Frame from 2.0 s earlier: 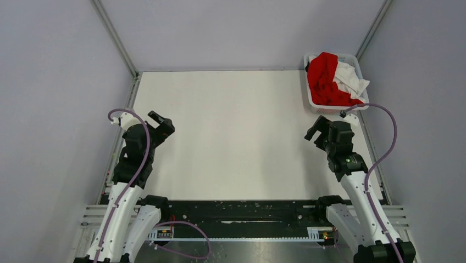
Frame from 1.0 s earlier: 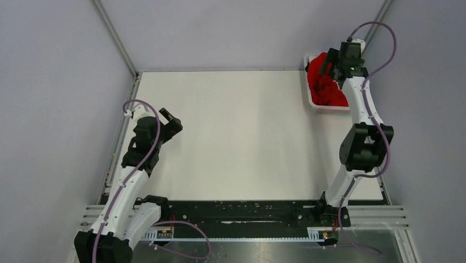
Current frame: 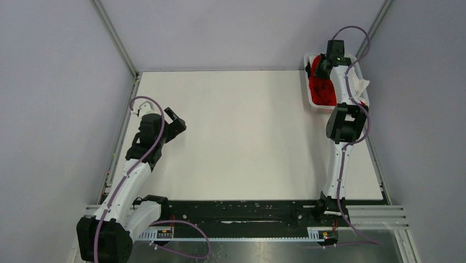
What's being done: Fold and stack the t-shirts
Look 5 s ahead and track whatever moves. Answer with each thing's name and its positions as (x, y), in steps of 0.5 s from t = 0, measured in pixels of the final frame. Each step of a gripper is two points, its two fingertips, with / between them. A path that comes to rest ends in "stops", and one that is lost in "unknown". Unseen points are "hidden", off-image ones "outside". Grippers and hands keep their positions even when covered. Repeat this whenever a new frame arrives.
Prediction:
red t-shirt: (327, 83) (334, 68) (305, 73) (240, 113) (262, 154) (272, 156) (272, 156) (272, 157) (257, 155) (253, 149) (254, 136)
robot's left gripper: (166, 133)/(183, 121) (164, 129)/(181, 118) (163, 130)/(180, 119) (160, 135)/(177, 123) (166, 140)/(182, 127) (198, 154)/(215, 146) (227, 156)/(237, 154) (226, 159)/(227, 159) (202, 155)/(203, 154) (200, 151)/(201, 151) (167, 109)/(167, 109)
robot's right gripper: (317, 76)/(317, 76) (348, 30)/(348, 30) (307, 20)/(307, 20) (252, 51)/(252, 51) (296, 143)/(305, 147) (306, 139)/(326, 147) (297, 141)/(318, 147) (302, 138)/(322, 146) (297, 145)/(316, 152) (299, 147)/(299, 147) (319, 103)/(319, 103)

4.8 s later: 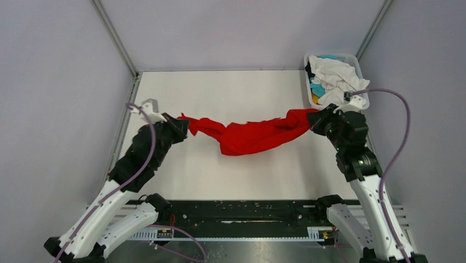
red t-shirt: (254, 133) (253, 142) (245, 147) (241, 137) (241, 131) (240, 131) (227, 130) (215, 136) (210, 136) stops
robot's left gripper: (187, 120)/(187, 120) (137, 106)/(138, 106) (118, 115)/(118, 115) (163, 84)/(164, 83) (177, 85)/(195, 76) (218, 142)/(236, 137) (201, 138)/(217, 129) (180, 128)/(197, 118) (196, 182)/(216, 183) (197, 193)/(209, 193) (208, 185)/(208, 185)
robot's right gripper: (308, 113)/(308, 113) (332, 100)/(332, 100) (335, 115)/(335, 115) (298, 127)/(299, 128) (288, 108)/(306, 117) (273, 138)/(291, 144) (288, 135)/(307, 142) (285, 139)/(304, 144) (274, 155)/(293, 157) (273, 155)/(292, 157) (264, 164)/(280, 163)

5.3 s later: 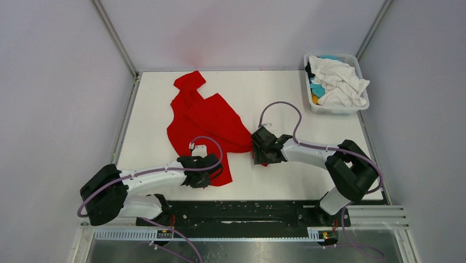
red t-shirt: (209, 133) (209, 132) (221, 127) (228, 119) (225, 129) (214, 154) (239, 153) (233, 163) stops
robot's left gripper: (202, 183)/(203, 183) (199, 180)/(200, 180) (182, 153)/(183, 153) (158, 98)/(158, 97) (83, 77)/(84, 77) (50, 56)/(51, 56) (186, 56)/(187, 56) (187, 83)/(207, 83) (191, 102)/(208, 95) (199, 108)/(206, 104) (203, 106)/(204, 105)
robot's right gripper: (257, 161)/(270, 160) (270, 159)/(270, 159) (300, 147)/(300, 147) (319, 104)/(319, 104) (357, 97)/(357, 97) (369, 109)/(369, 109) (315, 93)/(315, 93) (285, 105)/(305, 106) (273, 128)/(290, 130) (272, 133)/(290, 136) (274, 134)/(291, 137)

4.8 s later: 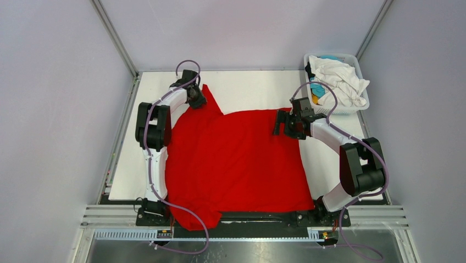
red t-shirt: (232, 163) (232, 163) (233, 163) (233, 163) (233, 159) (234, 144) (235, 128) stops
robot's left gripper: (201, 106)/(205, 104) (204, 106)/(205, 105) (222, 91)/(223, 90) (212, 100)/(229, 92) (199, 145)/(217, 138) (205, 127)/(222, 119) (211, 105)/(226, 96) (205, 103)/(221, 93) (192, 149)/(211, 142) (181, 192)/(194, 188) (185, 192)/(193, 189)
robot's right gripper: (273, 134)/(291, 137) (274, 134)/(292, 137) (275, 134)/(293, 137) (274, 134)/(292, 138) (262, 144)/(280, 146) (264, 133)/(281, 138) (266, 111)/(282, 119) (269, 102)/(286, 108) (281, 131)/(299, 138) stops

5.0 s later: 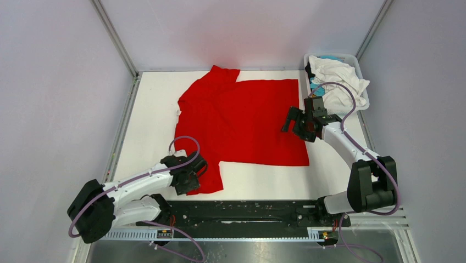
red t-shirt: (236, 126) (236, 126) (236, 125) (237, 125) (237, 125) (240, 134) (242, 134) (244, 130) (244, 123) (244, 118) (244, 118)
robot's left gripper: (185, 191)/(194, 188) (195, 185)/(196, 185) (194, 178)/(195, 178) (195, 176)/(195, 176) (194, 178)/(194, 178) (189, 190)/(189, 190) (198, 186)/(199, 186) (203, 153)/(203, 153) (197, 120)/(197, 120) (200, 101)/(200, 101) (192, 90)/(207, 83)
robot's right gripper: (281, 130)/(299, 137) (284, 130)/(302, 138) (294, 159)/(312, 169) (295, 160)/(306, 167) (301, 161)/(301, 161) (306, 175)/(306, 175) (303, 180)/(303, 180) (300, 161)/(300, 161) (302, 144)/(302, 144) (305, 132)/(306, 132) (298, 113)/(314, 123)

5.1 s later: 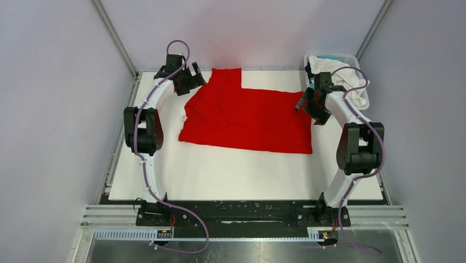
red t-shirt: (244, 118) (243, 120) (241, 128) (240, 146) (241, 156) (242, 159) stops
robot's left gripper: (190, 91)/(206, 84) (201, 121)/(215, 112) (195, 143)/(209, 132) (190, 165)/(205, 154) (185, 173)/(201, 161) (181, 165)/(197, 153) (190, 98)/(207, 89) (205, 85)/(220, 77) (208, 96)/(223, 87) (213, 101)/(224, 96) (215, 104)/(219, 103)
robot's right gripper: (297, 113)/(314, 123) (270, 131)/(287, 137) (270, 146)/(287, 153) (272, 163)/(289, 171) (274, 173)/(291, 182) (276, 171)/(294, 180) (278, 152)/(297, 159) (276, 152)/(295, 159) (277, 151)/(295, 158) (278, 153)/(296, 160) (282, 152)/(299, 161)

